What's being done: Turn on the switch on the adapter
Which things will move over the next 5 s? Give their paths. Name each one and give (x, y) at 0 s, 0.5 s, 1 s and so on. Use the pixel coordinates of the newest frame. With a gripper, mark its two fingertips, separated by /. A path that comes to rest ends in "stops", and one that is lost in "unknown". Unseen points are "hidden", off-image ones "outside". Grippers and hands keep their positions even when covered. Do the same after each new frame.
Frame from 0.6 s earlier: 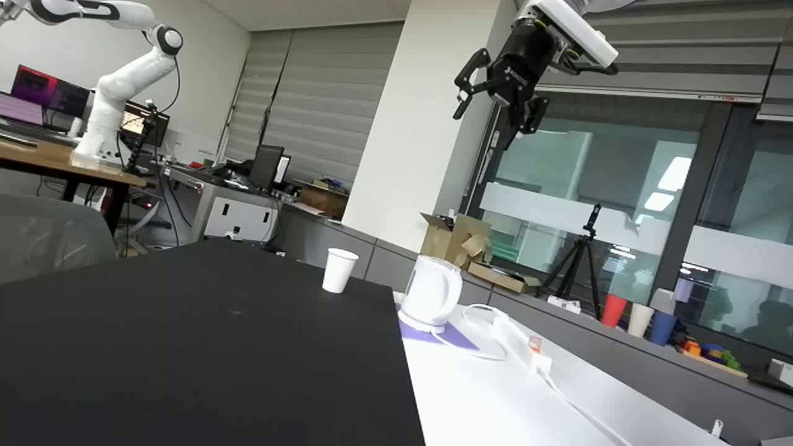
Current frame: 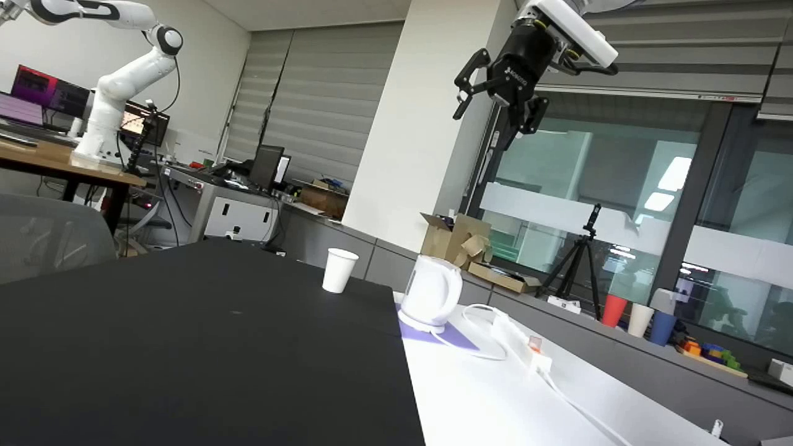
gripper: (499, 149)/(458, 120) (499, 149)/(458, 121) (509, 192)/(471, 171) (518, 255)/(499, 250) (530, 292)/(530, 292) (536, 298)/(536, 298) (537, 302)/(536, 302) (537, 331)/(536, 331) (537, 345)/(537, 345) (541, 350)/(540, 350) (542, 351)/(542, 351)

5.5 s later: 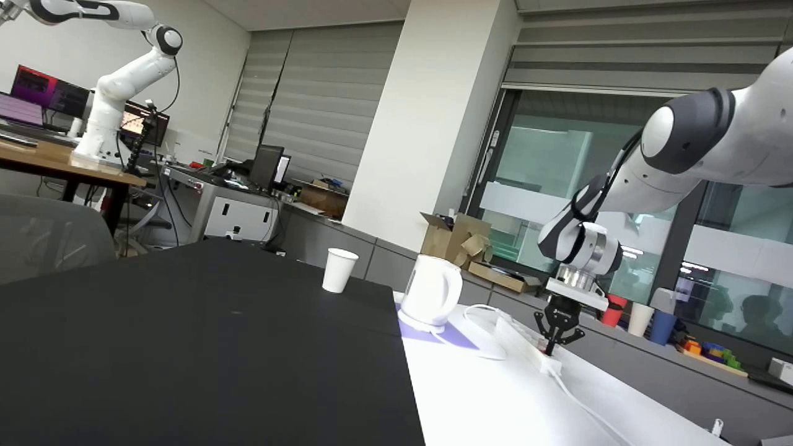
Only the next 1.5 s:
gripper: (549, 355)/(549, 354) (545, 352)/(545, 352) (536, 311)/(533, 310) (542, 295)/(522, 293)

